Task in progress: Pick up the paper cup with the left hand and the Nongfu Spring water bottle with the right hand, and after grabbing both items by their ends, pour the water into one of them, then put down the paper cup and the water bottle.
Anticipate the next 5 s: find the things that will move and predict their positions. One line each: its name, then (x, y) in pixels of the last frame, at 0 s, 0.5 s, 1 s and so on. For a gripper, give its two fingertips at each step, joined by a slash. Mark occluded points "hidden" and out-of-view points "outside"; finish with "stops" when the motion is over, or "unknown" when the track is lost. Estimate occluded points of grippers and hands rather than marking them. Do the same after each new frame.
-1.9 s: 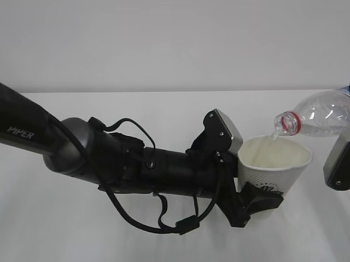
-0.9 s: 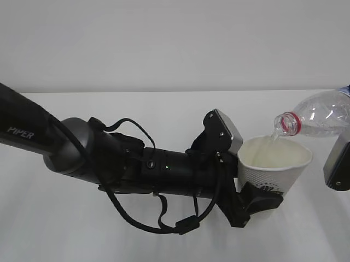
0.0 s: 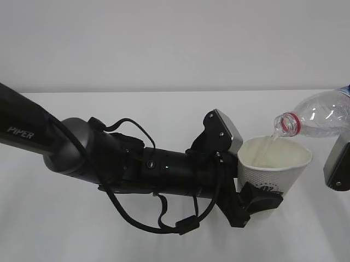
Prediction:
white paper cup: (271, 175) (271, 175) (271, 175) (271, 175) (271, 175) (271, 175) (271, 175) (271, 175) (269, 170) (269, 167) (270, 166)
clear water bottle with red label: (326, 114) (326, 114) (326, 114) (326, 114) (326, 113) (326, 112) (326, 111) (326, 110) (328, 107) (334, 99) (337, 101)
robot's left gripper: (260, 175)/(277, 199) (260, 175)/(277, 199) (260, 175)/(277, 199) (260, 175)/(277, 199) (260, 175)/(277, 199) (260, 175)/(277, 199) (260, 175)/(277, 199) (260, 175)/(277, 199) (259, 172)/(277, 194) (259, 169)/(276, 191) (261, 168)/(279, 189)
robot's right gripper: (344, 112)/outside (345, 112)/outside (345, 111)/outside (345, 111)/outside (346, 111)/outside (346, 110)/outside (347, 108)/outside (347, 108)/outside (345, 108)/outside (340, 107)/outside (333, 112)/outside

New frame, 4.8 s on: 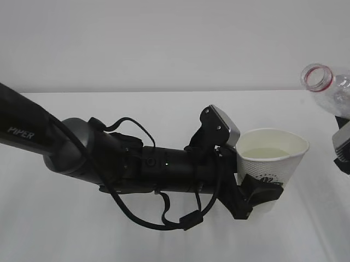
clear water bottle with red label: (336, 94) (339, 107) (340, 119) (338, 128) (340, 140) (336, 138) (330, 127) (328, 122) stops
robot's right gripper: (338, 106)/outside (330, 117)/outside (330, 112)/outside (336, 110)/outside (345, 117)/outside (332, 125)/outside (315, 118)/(338, 119) (310, 121)/(333, 122) (310, 121)/(333, 122) (309, 121)/(335, 122) (308, 121)/(336, 122)

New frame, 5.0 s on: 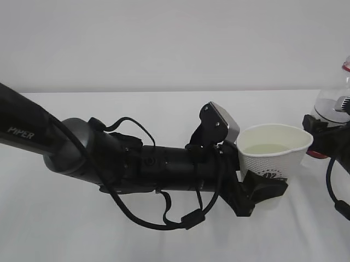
white paper cup: (272, 163) (272, 162) (272, 162) (272, 162) (272, 162) (272, 162) (272, 162) (271, 158) (262, 150) (232, 130) (202, 111)
clear water bottle with red label: (327, 122) (326, 122) (325, 122) (324, 121) (321, 121) stops
robot's left gripper: (264, 166)/(282, 186) (265, 164)/(283, 184) (265, 163)/(283, 183) (265, 163)/(284, 183) (265, 163)/(284, 183) (265, 163)/(284, 183) (265, 163)/(284, 183) (265, 163)/(284, 183) (258, 153)/(277, 170) (222, 126)/(238, 137) (194, 109)/(208, 118)
robot's right gripper: (308, 121)/(336, 122) (307, 121)/(337, 122) (306, 121)/(337, 122) (304, 119)/(337, 120) (298, 120)/(331, 119) (298, 126)/(331, 124) (311, 127)/(346, 125) (330, 115)/outside (340, 105)/outside (334, 113)/outside (334, 114)/outside

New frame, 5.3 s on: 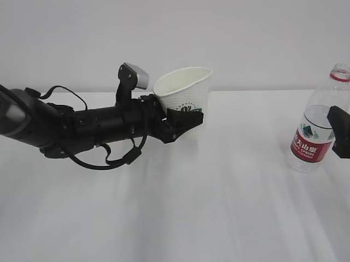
white paper cup: (185, 100) (166, 111) (150, 111) (117, 112) (91, 108) (80, 105) (84, 109) (87, 117) (87, 120) stops
robot's left gripper: (187, 106)/(200, 115) (167, 116)/(180, 125) (153, 115)/(167, 124) (125, 117)/(141, 122) (88, 117)/(107, 119) (79, 112)/(99, 113) (83, 120)/(102, 120) (85, 123)/(103, 123) (84, 126)/(103, 126) (83, 126)/(104, 126) (82, 125)/(105, 126)

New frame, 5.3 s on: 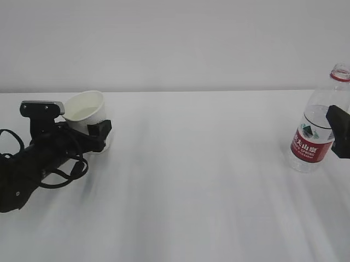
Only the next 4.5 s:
robot's left gripper: (81, 124)/(107, 124) (79, 125)/(107, 126) (73, 146)/(101, 146) (65, 152)/(93, 152) (57, 104)/(86, 104) (31, 62)/(63, 62) outside/(17, 43) outside outside outside
robot's right gripper: (333, 113)/outside (333, 113)/outside (333, 112)/outside (333, 112)/outside outside outside outside outside stops

